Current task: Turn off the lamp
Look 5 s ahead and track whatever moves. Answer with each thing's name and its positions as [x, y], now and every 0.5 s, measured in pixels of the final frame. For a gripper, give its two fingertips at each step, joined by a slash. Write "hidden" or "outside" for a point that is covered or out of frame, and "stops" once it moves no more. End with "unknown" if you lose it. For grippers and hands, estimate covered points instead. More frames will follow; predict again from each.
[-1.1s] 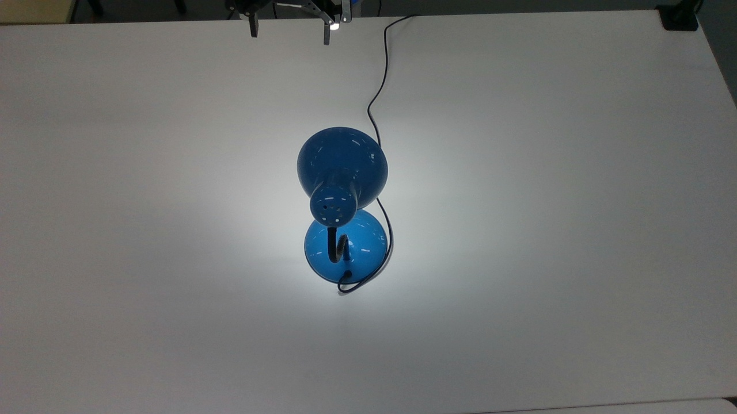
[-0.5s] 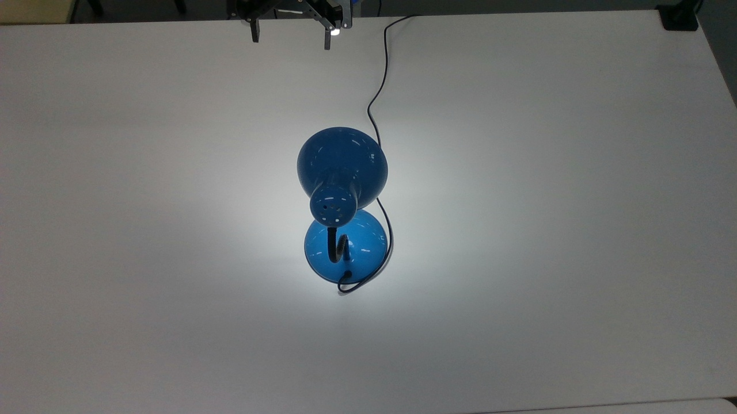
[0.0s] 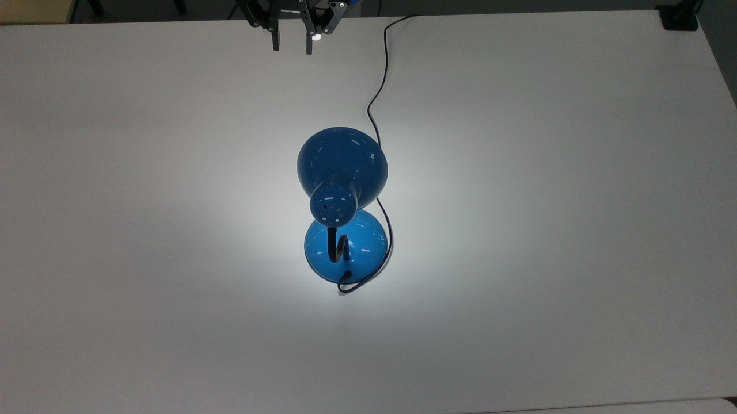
black two-finger robot gripper: [276, 49]/[309, 53] [290, 52]/[295, 52] [293, 59]/[299, 60] [300, 85]/[306, 86] [310, 128]/[316, 129] [324, 167]/[328, 167] [333, 190]/[338, 190] [336, 200]/[341, 200] [335, 205]/[340, 205] [334, 205]/[338, 205] [329, 195]/[334, 195]

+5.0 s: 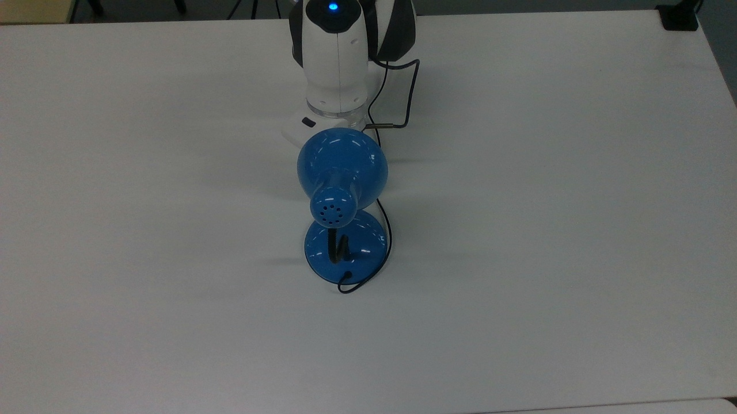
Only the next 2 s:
black two-finger robot gripper: [329, 200]/[334, 200] [326, 140]/[331, 140] [313, 86]/[328, 88] [292, 53]/[336, 56] [269, 44]/[341, 49]

